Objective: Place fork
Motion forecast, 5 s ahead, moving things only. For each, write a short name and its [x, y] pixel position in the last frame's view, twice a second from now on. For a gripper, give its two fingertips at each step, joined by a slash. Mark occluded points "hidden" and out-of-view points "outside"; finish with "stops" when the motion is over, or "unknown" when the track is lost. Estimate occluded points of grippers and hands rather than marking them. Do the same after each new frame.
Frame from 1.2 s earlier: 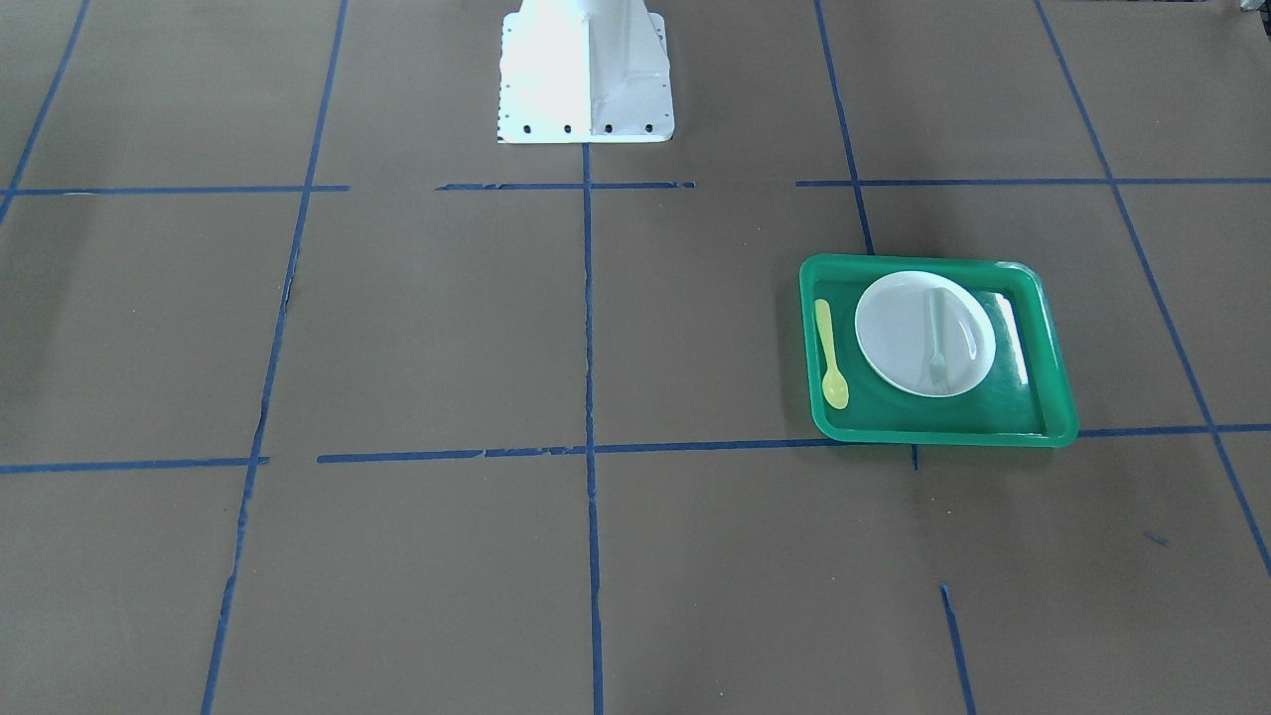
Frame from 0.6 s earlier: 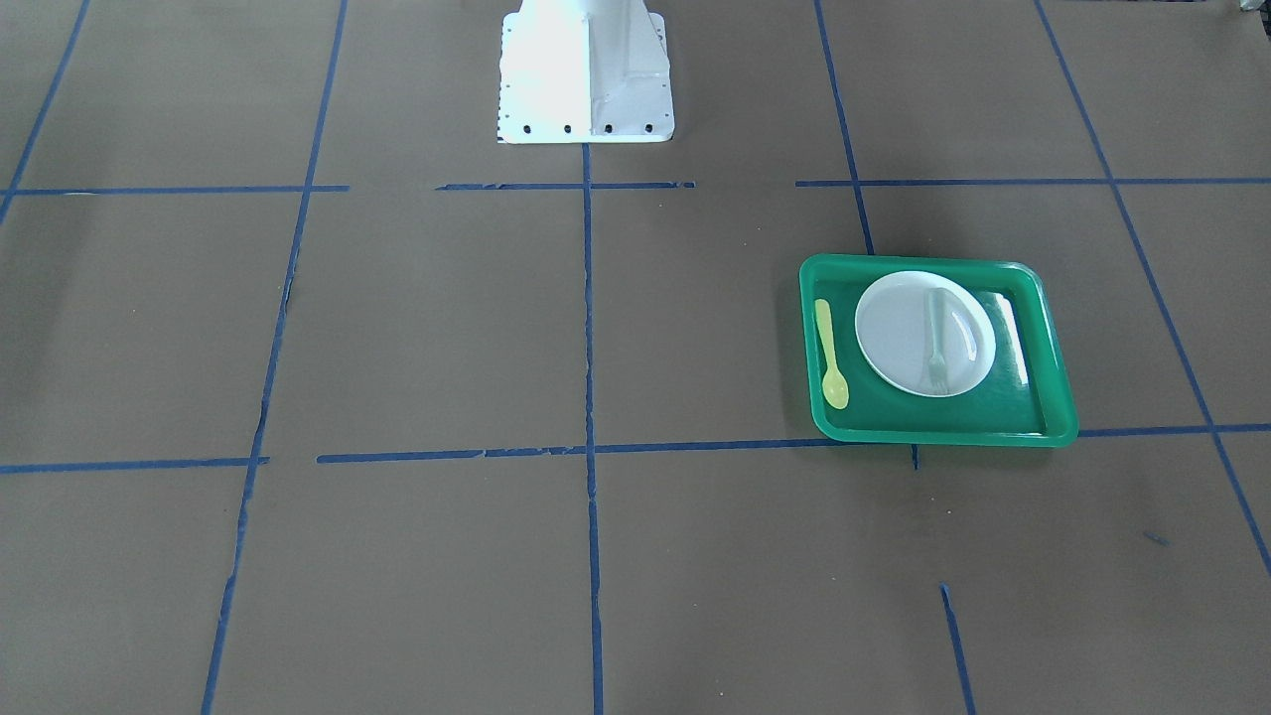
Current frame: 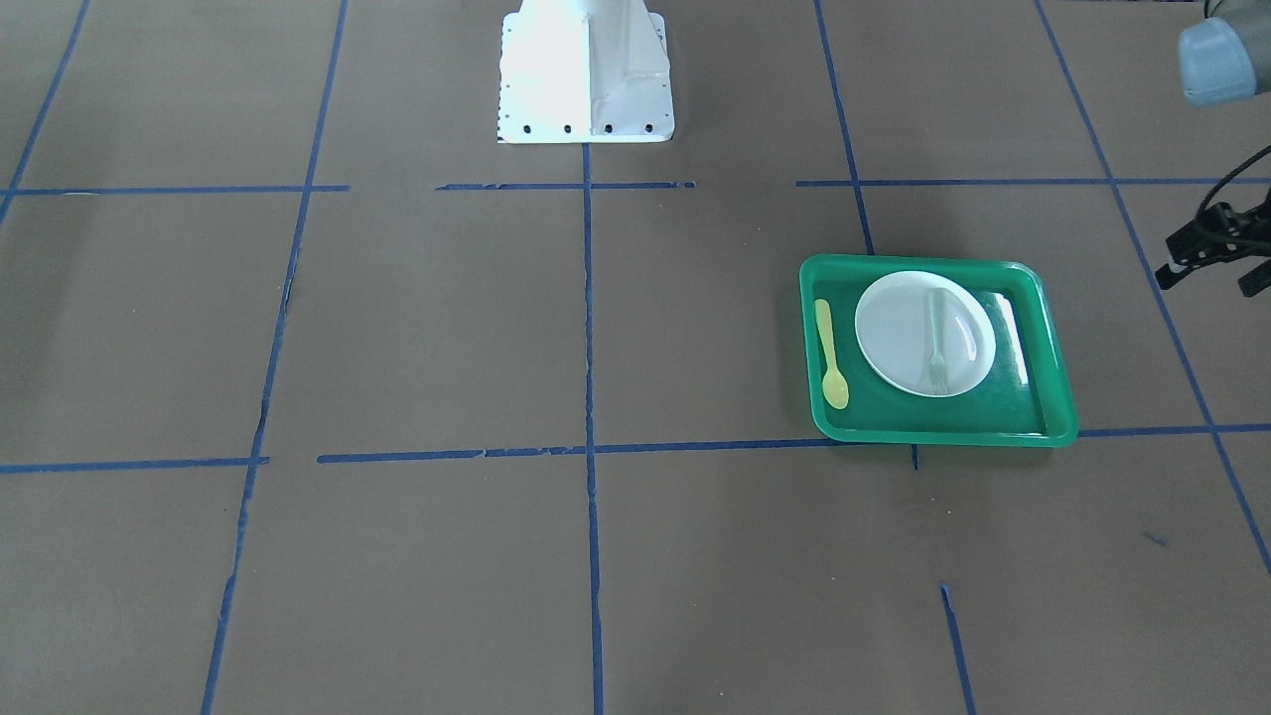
pale translucent plastic fork: [937, 338] [937, 338] [937, 338] [937, 338] [937, 338] [937, 338] [937, 338] [941, 337] [967, 330] [987, 331] [999, 342]
robot's left gripper: [1242, 291]/[1164, 284] [1127, 322]/[1048, 313] [1014, 339]/[943, 332] [973, 356]/[907, 351] [968, 357]/[910, 353] [963, 357]/[914, 353] [954, 357]/[919, 354] [934, 349]/[924, 348] [944, 331]/[934, 331] [1009, 343]/[998, 343] [1024, 354]/[1014, 354]

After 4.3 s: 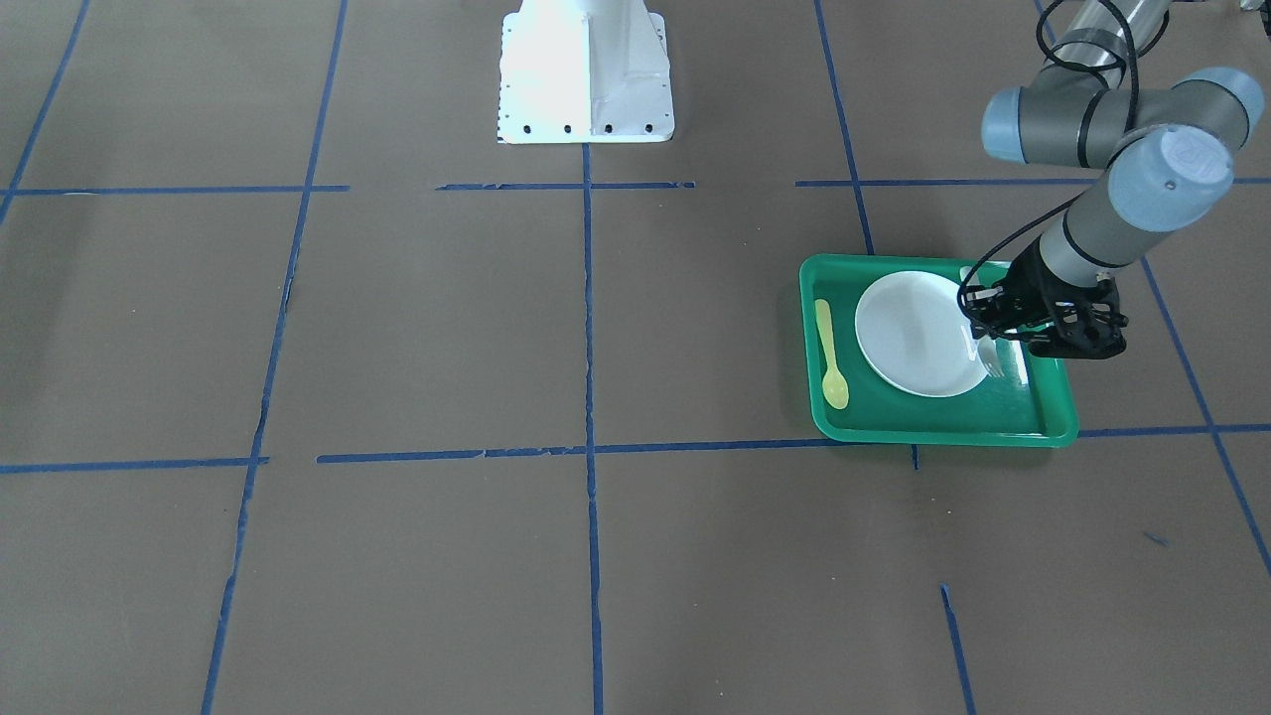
pale translucent plastic fork: [981, 326] [993, 337] [1005, 348] stops
robot's left gripper: [982, 334]/[972, 334] [1020, 352]/[1010, 352] [1028, 353]/[1012, 353] [1092, 355]/[1022, 350] [1244, 375]/[1154, 352] outside outside outside stops

